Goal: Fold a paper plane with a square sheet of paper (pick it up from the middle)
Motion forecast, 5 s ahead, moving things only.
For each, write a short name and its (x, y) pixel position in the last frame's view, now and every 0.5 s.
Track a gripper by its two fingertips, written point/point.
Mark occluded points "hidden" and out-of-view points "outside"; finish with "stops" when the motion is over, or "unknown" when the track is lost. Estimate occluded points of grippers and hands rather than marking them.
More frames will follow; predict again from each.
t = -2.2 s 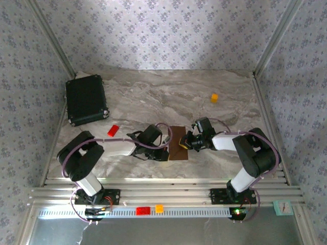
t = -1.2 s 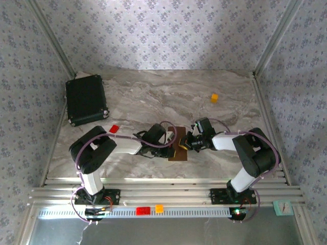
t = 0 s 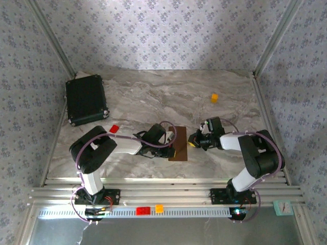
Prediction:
robot's left gripper: (174, 155)/(174, 155) (174, 155)/(175, 155) (171, 158)/(171, 158) (168, 160)/(168, 160) (171, 155)/(171, 155) (171, 155)/(171, 155) (173, 155)/(173, 155) (172, 155)/(172, 155) (171, 144)/(171, 144) stops
robot's right gripper: (188, 141)/(188, 141) (181, 144)/(181, 145) (180, 145)/(180, 146) (180, 145)/(180, 145) (180, 145)/(180, 145) (174, 150)/(174, 150) (185, 142)/(185, 143) (190, 139)/(190, 139) (183, 151)/(188, 153) (179, 155)/(185, 157) (178, 143)/(184, 147)

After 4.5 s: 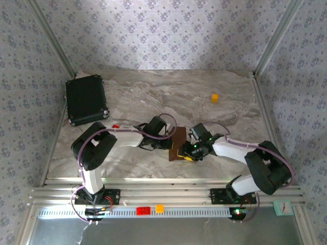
brown paper sheet: (178, 144) (178, 144) (178, 144) (178, 144) (179, 138) (202, 140) (183, 143) (176, 143) (173, 143) stops
robot's left gripper: (171, 146)/(171, 146) (171, 146)/(171, 146) (172, 146)/(172, 146) (171, 146)/(172, 147) (158, 139)/(164, 139) (132, 132)/(139, 130) (118, 136)/(125, 131) (128, 141)/(134, 138) (152, 140)/(158, 137) (159, 145)/(165, 142) (164, 145)/(168, 144)
robot's right gripper: (179, 155)/(185, 157) (178, 143)/(184, 147) (179, 139)/(184, 143) (183, 141)/(183, 142) (183, 135)/(184, 135) (199, 130)/(199, 129) (177, 139)/(178, 138) (170, 134)/(175, 135) (177, 138)/(177, 139) (179, 141)/(179, 141) (179, 140)/(179, 141)

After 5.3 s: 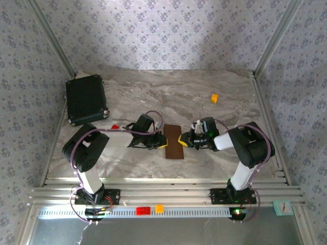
robot's left gripper: (167, 144)/(167, 144) (167, 143)/(167, 143) (164, 142)/(165, 142) (164, 142)/(165, 142) (165, 142)/(165, 142) (165, 142)/(165, 142) (165, 142)/(165, 142) (160, 143)/(165, 140) (151, 137)/(157, 134) (160, 133)/(161, 132) (165, 133)/(166, 133)
robot's right gripper: (179, 140)/(179, 141) (178, 135)/(183, 137) (169, 157)/(176, 150) (165, 160)/(171, 151) (167, 156)/(171, 150) (168, 154)/(171, 150) (168, 152)/(169, 151) (167, 153)/(167, 153) (170, 151)/(170, 150) (167, 154)/(167, 154) (166, 152)/(166, 152)

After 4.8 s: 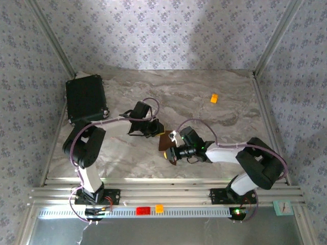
robot's left gripper: (163, 133)/(164, 132) (166, 138)/(166, 138) (166, 138)/(167, 138) (167, 138)/(167, 138) (167, 138)/(167, 138) (170, 128)/(172, 128) (172, 135)/(173, 135) stops
robot's right gripper: (165, 155)/(165, 155) (168, 152)/(168, 152) (170, 150)/(171, 150) (175, 149)/(175, 149) stops

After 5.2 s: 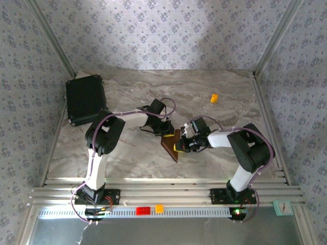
robot's left gripper: (172, 135)/(173, 135) (169, 128)/(174, 127) (166, 143)/(166, 143) (170, 144)/(170, 144) (167, 148)/(167, 147) stops
robot's right gripper: (175, 149)/(175, 149) (174, 149)/(175, 149) (174, 149)/(175, 149) (174, 149)/(175, 149) (174, 149)/(174, 149) (174, 149)/(174, 149) (174, 144)/(178, 146) (172, 154)/(173, 154) (176, 161)/(176, 162) (171, 154)/(172, 154) (173, 162)/(174, 162)

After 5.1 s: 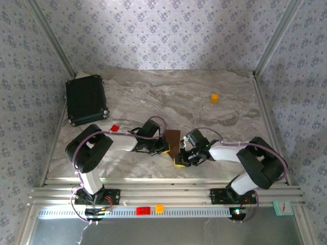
robot's left gripper: (168, 150)/(168, 150) (168, 150)/(168, 150) (168, 149)/(169, 149) (170, 150)/(171, 150) (163, 146)/(163, 146) (163, 143)/(164, 143) (167, 147)/(167, 147) (161, 141)/(162, 140) (166, 146)/(167, 146) stops
robot's right gripper: (175, 164)/(176, 164) (173, 156)/(173, 156) (174, 160)/(174, 160) (174, 160)/(174, 160) (174, 160)/(174, 160) (174, 160)/(175, 160) (175, 160)/(175, 160) (175, 160)/(175, 160) (175, 160)/(175, 160) (170, 154)/(170, 155) (173, 160)/(174, 160)

